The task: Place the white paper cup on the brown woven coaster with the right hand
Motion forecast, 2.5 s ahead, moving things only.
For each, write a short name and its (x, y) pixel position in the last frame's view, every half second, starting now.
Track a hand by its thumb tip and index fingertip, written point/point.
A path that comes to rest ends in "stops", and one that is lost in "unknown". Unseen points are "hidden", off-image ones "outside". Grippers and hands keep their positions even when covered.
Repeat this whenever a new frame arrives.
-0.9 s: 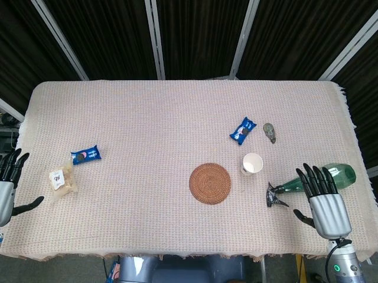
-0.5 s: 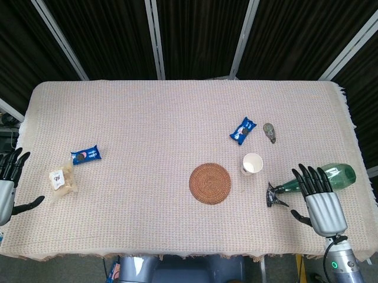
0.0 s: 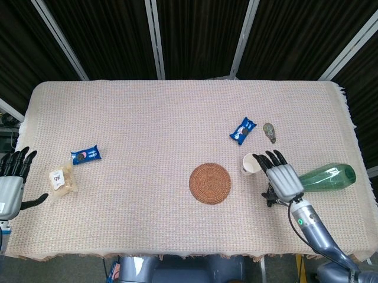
white paper cup: (252, 165) (251, 167) (246, 168) (227, 173) (215, 178) (211, 178)
right robot hand: (262, 194)/(253, 154) (252, 178)/(245, 149) (246, 175)/(241, 153) (228, 181)/(221, 159) (218, 188)/(208, 163) (221, 194)/(206, 161)

